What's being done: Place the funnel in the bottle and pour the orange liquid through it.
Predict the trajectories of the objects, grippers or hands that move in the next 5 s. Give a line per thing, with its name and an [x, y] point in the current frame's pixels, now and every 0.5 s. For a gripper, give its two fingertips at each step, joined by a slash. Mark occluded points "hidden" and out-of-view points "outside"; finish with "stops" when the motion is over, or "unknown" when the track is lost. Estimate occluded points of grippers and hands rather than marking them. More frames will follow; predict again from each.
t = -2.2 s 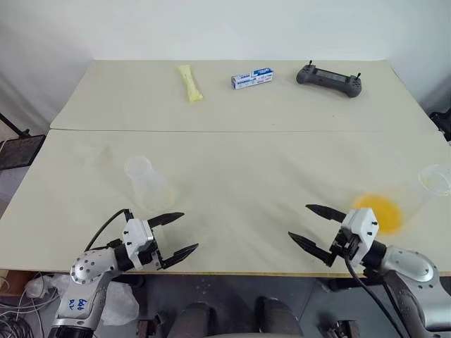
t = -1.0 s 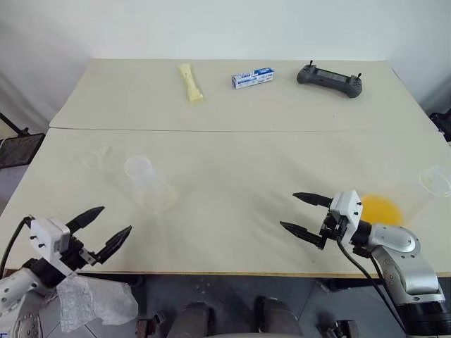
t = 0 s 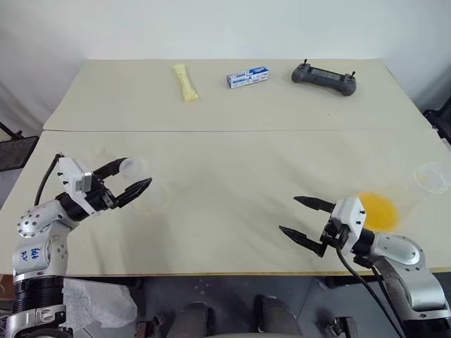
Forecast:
small translucent conical flask: [145, 186] [172, 169] [221, 174] [235, 177] stops
clear plastic funnel: [94, 157] [94, 157] [94, 157] [94, 157] [94, 157] [94, 157] [94, 157] [94, 157] [110, 149] [148, 130] [185, 111]
left gripper: [131, 158]/[152, 178] [170, 143]/[182, 160] [228, 150]/[234, 170] [244, 150]/[250, 179] [220, 154]/[228, 182] [128, 171]/[150, 188] [85, 170]/[114, 179] [84, 155]/[115, 159] [100, 145]/[127, 146] [138, 131]/[153, 134] [176, 118]/[180, 121]
right gripper: [293, 198]/[278, 226] [296, 190]/[280, 218] [303, 191]/[286, 217] [305, 190]/[286, 216] [304, 189]/[285, 216] [302, 181]/[285, 211] [302, 177]/[286, 207] [303, 175]/[287, 205] [305, 174]/[287, 204] [306, 170]/[287, 200] [306, 166]/[287, 197]

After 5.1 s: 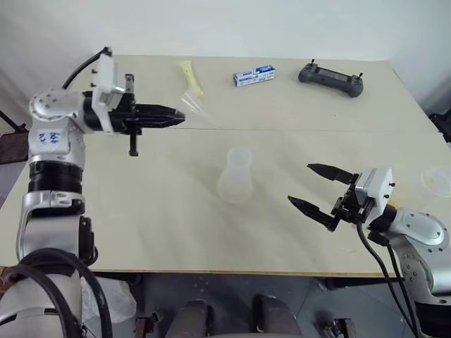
clear plastic funnel: [193, 107] [230, 118] [230, 128] [237, 142] [240, 147] stops
left gripper: [184, 115]/[185, 119] [220, 121]/[220, 126] [219, 128]/[218, 133] [223, 137]/[223, 142] [233, 134]/[223, 150] [243, 127]/[221, 158] [215, 130]/[206, 166] [193, 159]/[194, 191] [198, 169]/[199, 200] [202, 177]/[202, 209] [203, 176]/[203, 208]
right gripper: [307, 165]/[288, 196] [308, 170]/[287, 199] [309, 174]/[288, 203] [308, 174]/[287, 203] [308, 174]/[286, 203] [307, 175]/[286, 204] [334, 177]/[305, 202] [385, 200]/[345, 214] [434, 209]/[389, 214] [447, 178]/[401, 182] [450, 179]/[405, 181]

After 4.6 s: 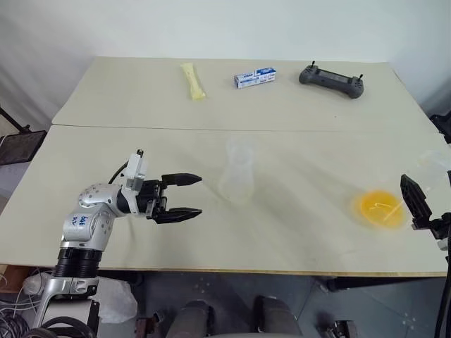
large clear conical flask: [402, 192] [402, 197] [402, 199] [402, 199] [402, 199] [378, 174] [348, 143] [319, 111] [285, 100] [284, 90] [290, 86]
left gripper: [202, 179]/[202, 211] [204, 175]/[204, 207] [205, 174]/[205, 206] [205, 175]/[205, 207] [205, 176]/[205, 209] [204, 172]/[205, 204] [202, 165]/[204, 198] [201, 159]/[204, 191] [184, 154]/[189, 186] stops
right gripper: [448, 170]/[402, 174] [450, 181]/[406, 183] [450, 186]/[411, 187] [449, 183]/[414, 184] [444, 177]/[410, 178] [412, 153]/[377, 155] [374, 124]/[337, 127] [335, 95]/[297, 99] [270, 83]/[252, 112] [253, 82]/[246, 114] [252, 87]/[249, 115]

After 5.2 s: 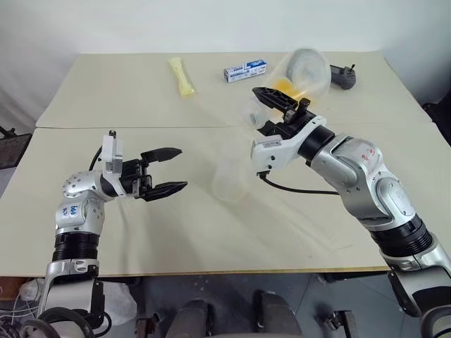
large clear conical flask: [292, 85] [287, 86] [282, 85] [278, 85] [275, 85] [273, 82] [272, 82] [271, 80] [270, 75] [270, 79] [270, 83]
right gripper: [252, 89]/[251, 116] [246, 93]/[247, 120] [242, 97]/[244, 123] [238, 101]/[241, 126] [235, 104]/[240, 126] [233, 103]/[238, 125] [232, 103]/[238, 125] [231, 103]/[238, 123] [230, 103]/[238, 121] [232, 100]/[237, 120] [233, 98]/[235, 119]

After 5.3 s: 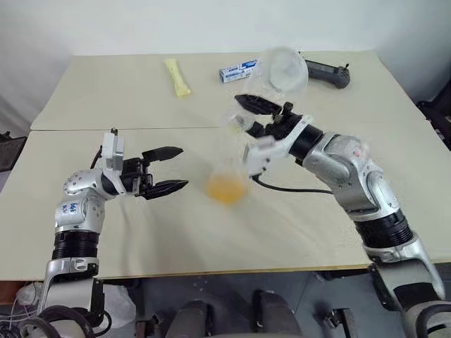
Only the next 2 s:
large clear conical flask: [270, 86] [306, 109] [337, 146] [338, 146] [344, 149]
left gripper: [184, 150]/[189, 181] [181, 151]/[189, 179] [178, 156]/[188, 180] [175, 155]/[185, 180] [170, 156]/[178, 182]
right gripper: [234, 96]/[235, 119] [288, 93]/[295, 109] [328, 125]/[360, 120] [335, 116]/[335, 130] [326, 153]/[303, 187]

